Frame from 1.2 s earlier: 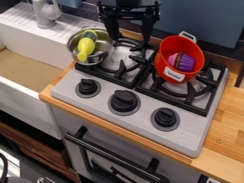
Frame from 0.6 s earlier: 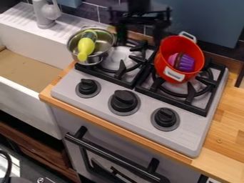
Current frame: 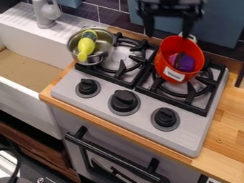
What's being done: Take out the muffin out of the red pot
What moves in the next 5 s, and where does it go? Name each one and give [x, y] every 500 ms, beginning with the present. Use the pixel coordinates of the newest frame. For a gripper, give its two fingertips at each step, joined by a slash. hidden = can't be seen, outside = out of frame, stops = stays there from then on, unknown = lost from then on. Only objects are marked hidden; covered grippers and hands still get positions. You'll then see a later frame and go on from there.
purple and pink toy muffin: [181, 63] [181, 63] [181, 63] [181, 63] [182, 63] [183, 63] [183, 63] [178, 42] [161, 24] [135, 17] [115, 19]
black robot gripper: [149, 36]/[185, 38] [166, 49]/[201, 56] [165, 54]/[200, 61] [165, 57]/[198, 65] [166, 59]/[198, 66] [167, 61]/[198, 68] [169, 62]/[198, 70] [163, 40]/[194, 44] [143, 22]/[176, 22] [118, 15]/[149, 15] [98, 18]/[127, 17]

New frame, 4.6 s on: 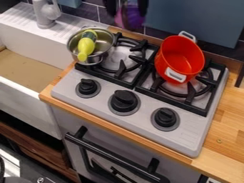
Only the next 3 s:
purple and pink toy muffin: [130, 17] [111, 20] [100, 23] [101, 28] stops
black robot gripper: [112, 16]/[143, 15] [95, 19]/[123, 18] [84, 21]/[110, 20] [83, 22]/[110, 21] [85, 22]/[113, 21] [89, 20]/[119, 20] [97, 17]/[127, 16]

